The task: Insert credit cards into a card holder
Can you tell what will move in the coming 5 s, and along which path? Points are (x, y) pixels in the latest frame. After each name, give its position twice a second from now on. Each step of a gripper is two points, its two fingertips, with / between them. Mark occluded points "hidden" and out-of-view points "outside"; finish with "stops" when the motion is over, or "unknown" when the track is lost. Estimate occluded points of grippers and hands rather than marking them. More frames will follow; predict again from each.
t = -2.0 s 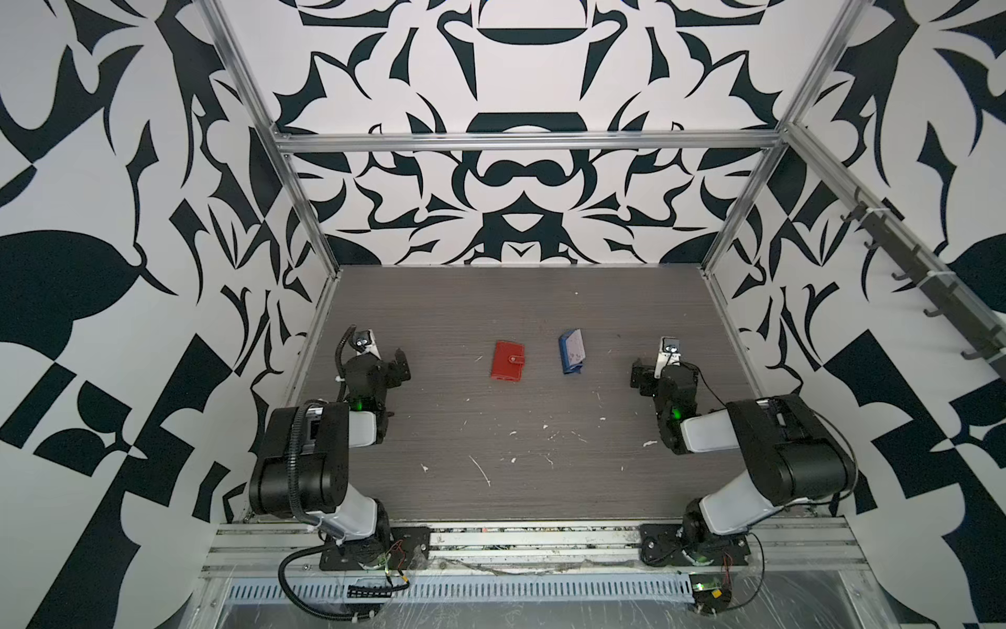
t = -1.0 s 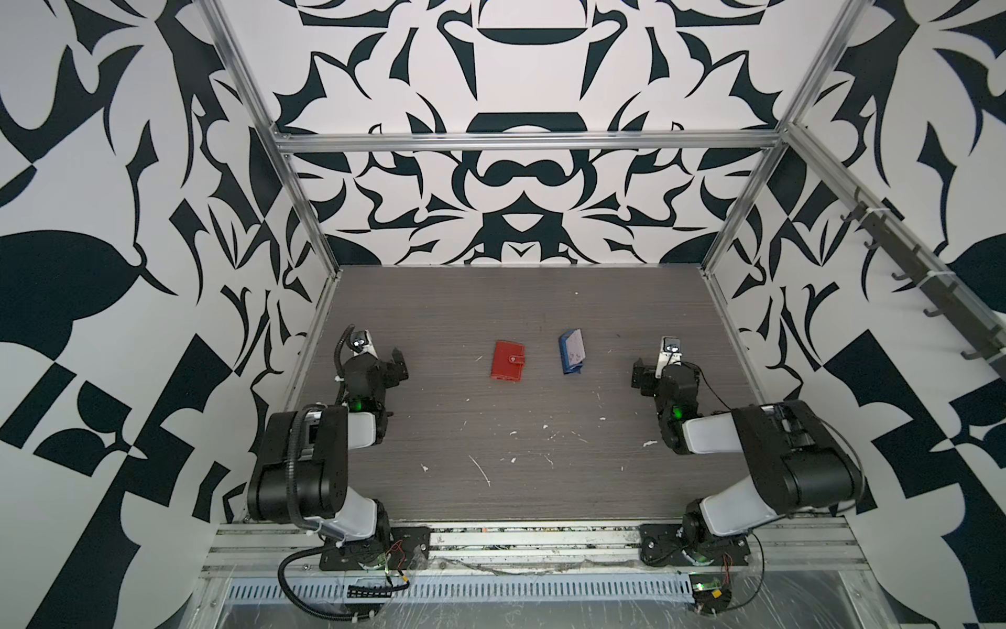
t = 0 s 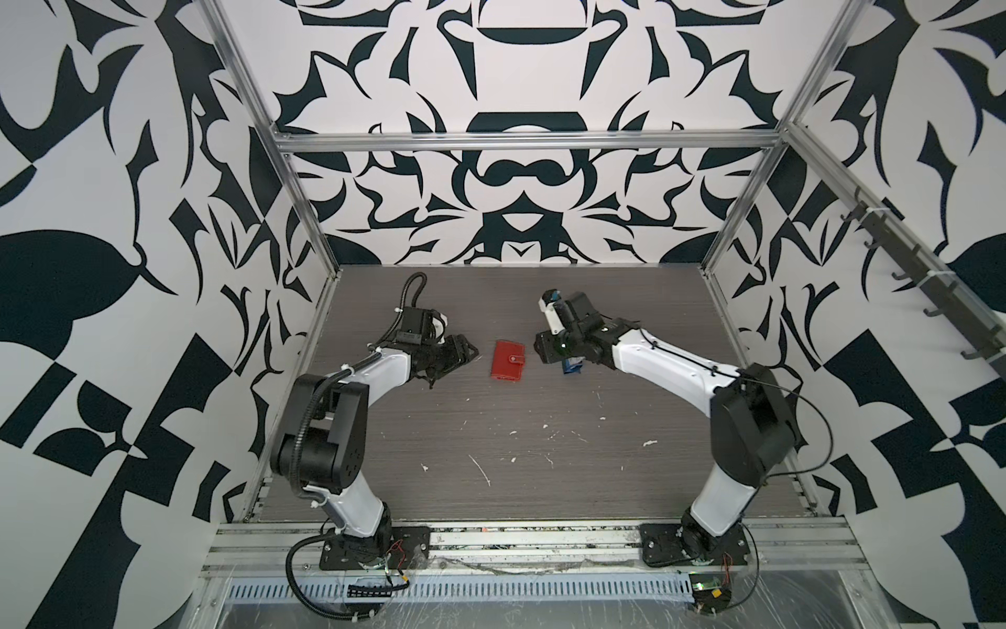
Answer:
robot's left gripper: (458, 363)/(476, 352) (479, 363)/(492, 355) (491, 362)/(501, 356) (499, 365)/(501, 363) (500, 368)/(501, 367) (499, 370)/(501, 369) (497, 374)/(498, 373) (487, 378)/(500, 372) (499, 374)/(515, 366) stops
robot's right gripper: (537, 346)/(554, 342) (511, 359)/(521, 357) (508, 360)/(519, 358) (507, 360)/(520, 357) (511, 363)/(520, 360) (518, 362)/(518, 361) (530, 362)/(531, 362) (527, 357)/(527, 357) (523, 358)/(523, 358) stops

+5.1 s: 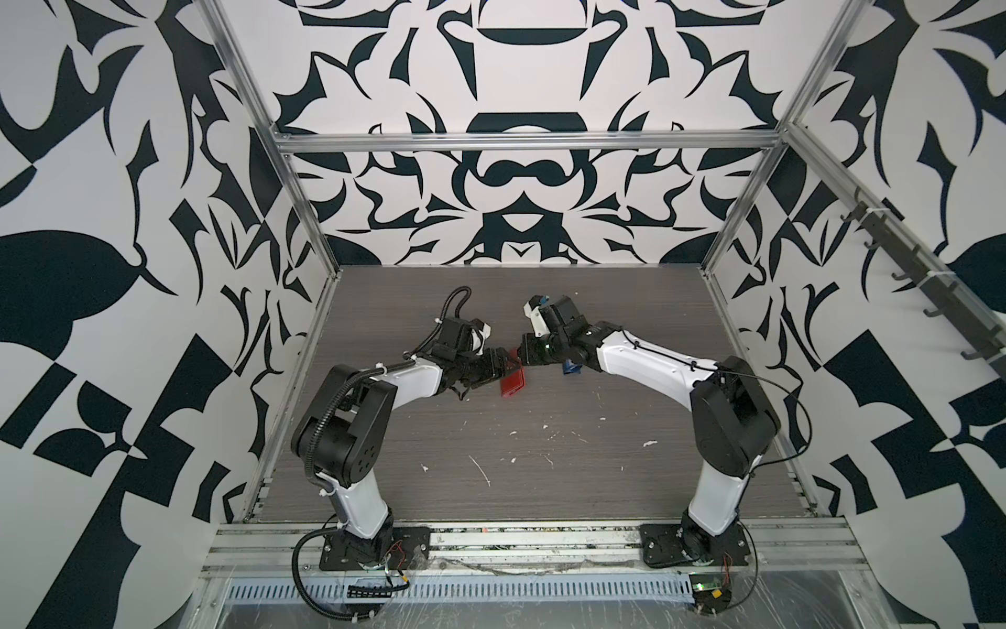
robot's left gripper: (499, 374)/(519, 366) (498, 374)/(518, 367) (488, 378)/(506, 372) (464, 384)/(484, 379) (450, 384)/(469, 380) (463, 366)/(482, 364) (490, 375)/(505, 371) (497, 381)/(508, 377) (500, 382)/(509, 380) stops
robot's right gripper: (518, 353)/(518, 353) (517, 348)/(517, 348) (525, 353)/(525, 353) (529, 366)/(529, 366) (531, 365)/(531, 365) (530, 366)/(530, 366) (527, 370)/(527, 370) (525, 372)/(525, 372) (524, 377)/(524, 377) (523, 377)/(523, 377) (530, 373)/(533, 373)

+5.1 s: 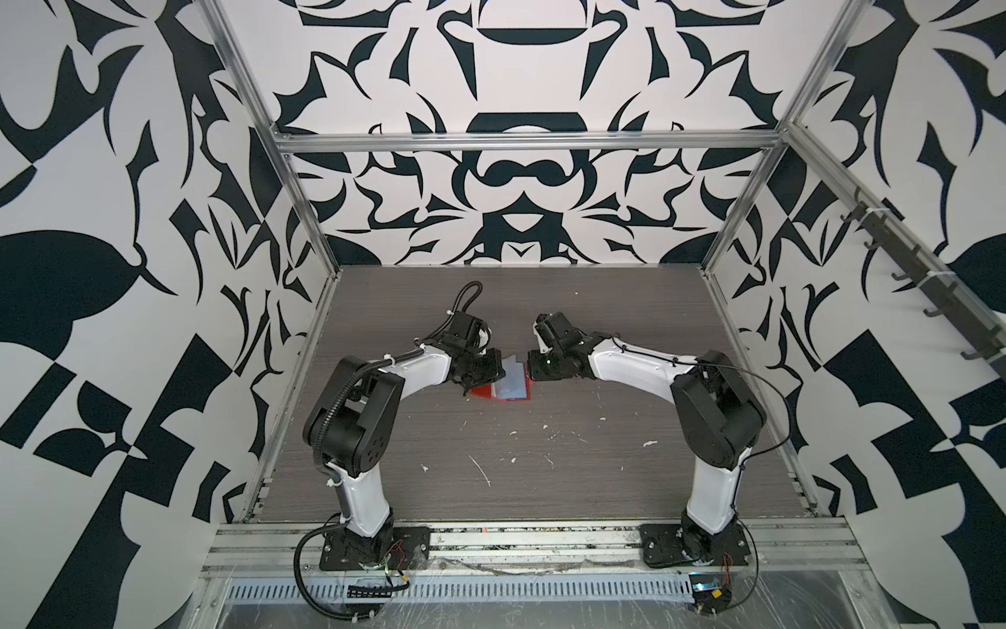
robot's left gripper: (503, 374)/(504, 374) (502, 376)/(502, 376) (502, 376)/(502, 376) (488, 366)/(499, 363) (481, 366)/(489, 364) (481, 385)/(487, 384) (499, 351)/(509, 349) (543, 347)/(557, 344) (552, 352)/(566, 349) stops
robot's right gripper: (530, 370)/(536, 370) (526, 373)/(530, 373) (518, 383)/(521, 383) (499, 375)/(503, 375) (492, 388)/(497, 388) (495, 384)/(501, 384) (532, 355)/(541, 354) (579, 342)/(594, 342) (573, 351)/(588, 351) stops

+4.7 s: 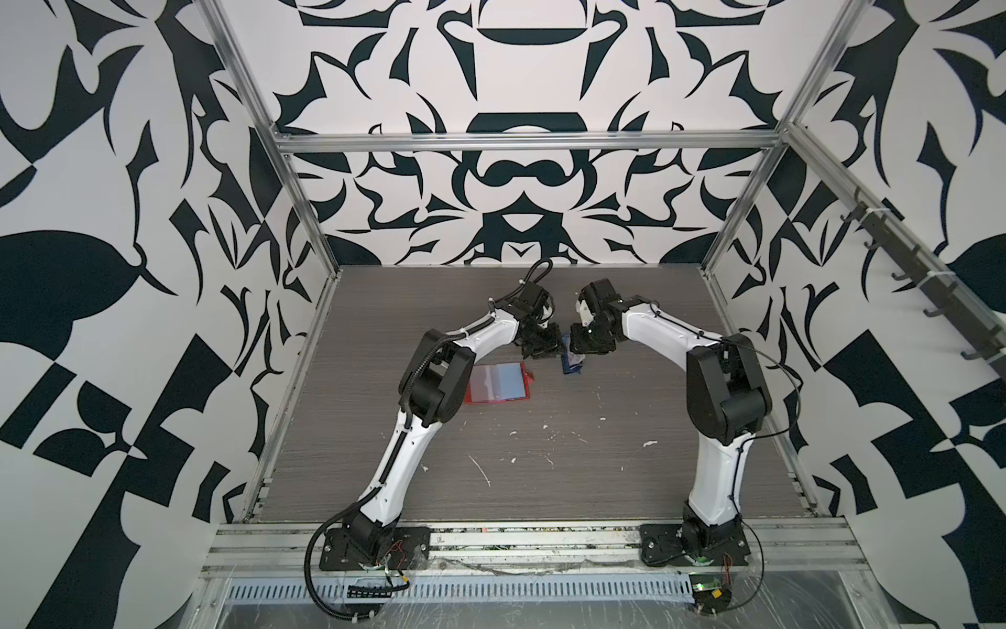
pale pink credit card: (575, 346) (575, 346) (575, 346) (575, 346) (575, 346) (577, 346) (577, 346) (578, 346) (581, 345) (566, 352) (543, 364)
robot's left gripper: (556, 355)/(566, 351) (556, 355)/(566, 352) (556, 355)/(565, 352) (556, 355)/(565, 352) (556, 355)/(565, 352) (556, 355)/(565, 352) (556, 355)/(565, 352) (556, 355)/(565, 352) (557, 355)/(565, 353) (554, 352)/(568, 349) (503, 349)/(517, 346)
robot's right gripper: (570, 349)/(583, 349) (572, 351)/(583, 351) (574, 349)/(585, 349) (575, 349)/(585, 349) (576, 349)/(585, 349) (578, 347)/(586, 347) (580, 347)/(586, 347) (582, 346)/(587, 345) (581, 344)/(581, 344) (583, 337)/(583, 337) (559, 355)/(559, 355)

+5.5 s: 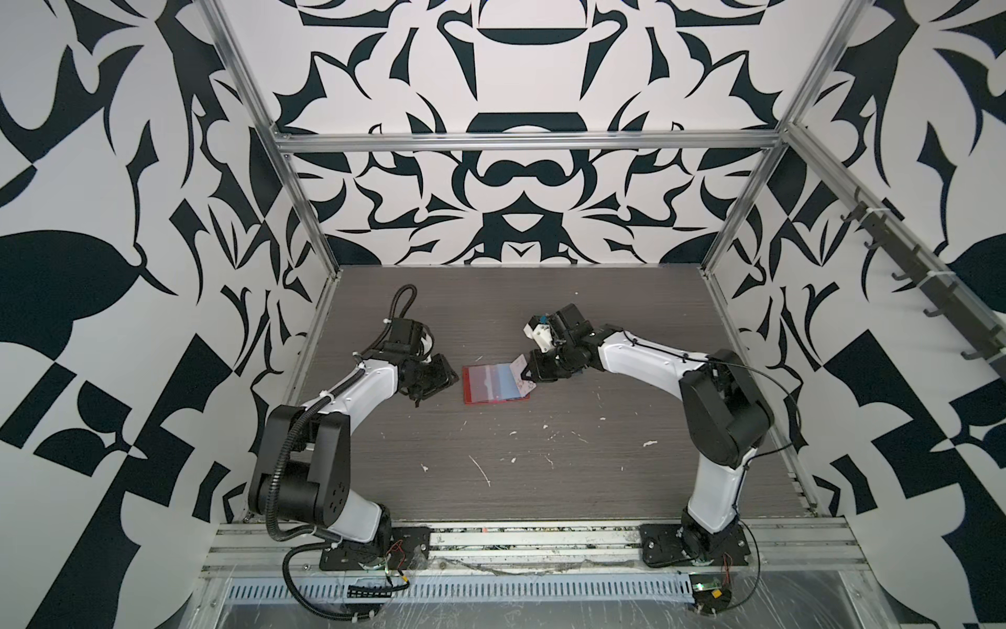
pale pink credit card: (522, 374) (509, 378) (501, 380) (500, 382) (501, 380) (505, 379) (503, 381) stops
robot's left gripper: (446, 386)/(458, 379) (455, 391)/(465, 385) (461, 390)/(468, 384) stops
robot's right gripper: (524, 376)/(524, 376) (510, 381)/(510, 381) (502, 383)/(502, 383) (500, 383)/(501, 383) (502, 383)/(502, 383) (506, 380)/(506, 380) (504, 386)/(504, 386) (500, 384)/(500, 384) stops

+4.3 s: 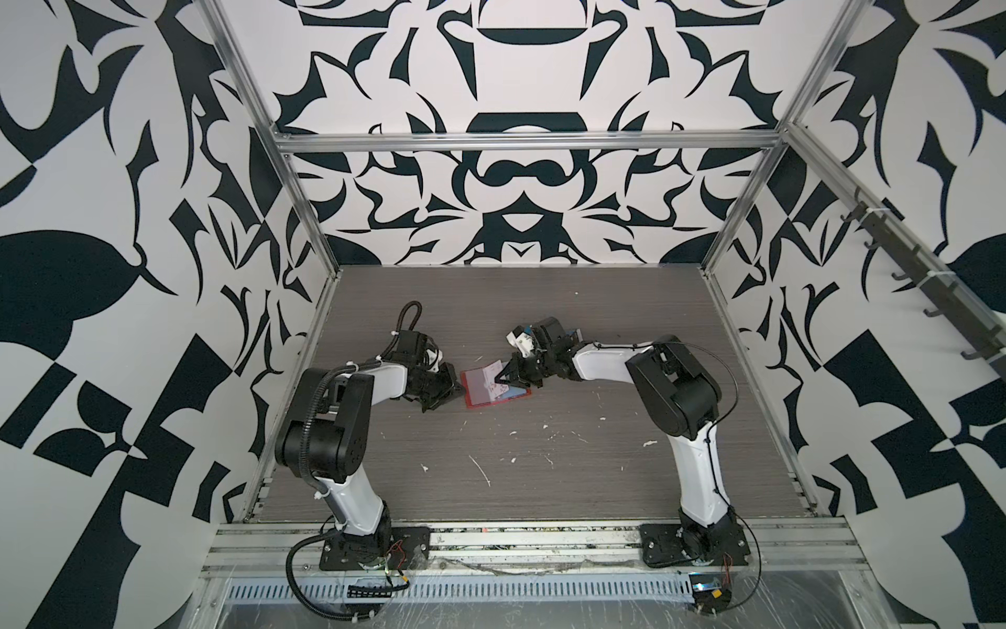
robot's right gripper: (496, 382)/(496, 382) (495, 382)/(495, 382) (493, 383)/(493, 383) (489, 385)/(495, 387) (488, 386)/(503, 385) (498, 385)/(515, 382) (507, 373)/(509, 372) (511, 379)/(511, 379) (501, 385)/(501, 385) (496, 388)/(496, 388) (518, 373)/(520, 373)

